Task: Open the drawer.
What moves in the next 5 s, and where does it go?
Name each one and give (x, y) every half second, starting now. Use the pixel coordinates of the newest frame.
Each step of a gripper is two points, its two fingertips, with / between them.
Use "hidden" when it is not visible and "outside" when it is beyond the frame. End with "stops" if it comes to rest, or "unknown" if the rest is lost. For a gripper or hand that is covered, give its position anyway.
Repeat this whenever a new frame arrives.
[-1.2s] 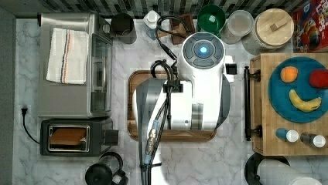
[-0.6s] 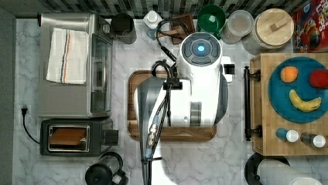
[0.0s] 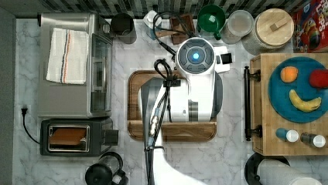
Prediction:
wooden drawer with black handle: (282, 104) (282, 104) (282, 104) (282, 104) (282, 104) (282, 104) (282, 104) (282, 104) (282, 104) (281, 104) (264, 104)
gripper: (208, 78)/(187, 64) (217, 85)/(194, 80) (234, 85)/(211, 84) (250, 90)/(226, 89) (261, 86)/(236, 87) (259, 82)/(236, 84) (258, 92)/(236, 94) (258, 97)/(236, 99) (257, 101)/(236, 100) (256, 99)/(234, 98) (241, 93)/(221, 93)

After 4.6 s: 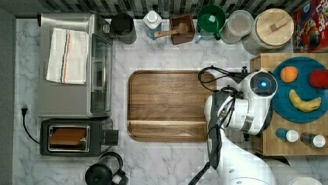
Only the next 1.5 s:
wooden drawer with black handle: (281, 104) (260, 104) (240, 104) (232, 104)
gripper: (255, 98)/(234, 97) (236, 93)/(215, 93) (205, 93)/(184, 91) (205, 93)/(185, 91)

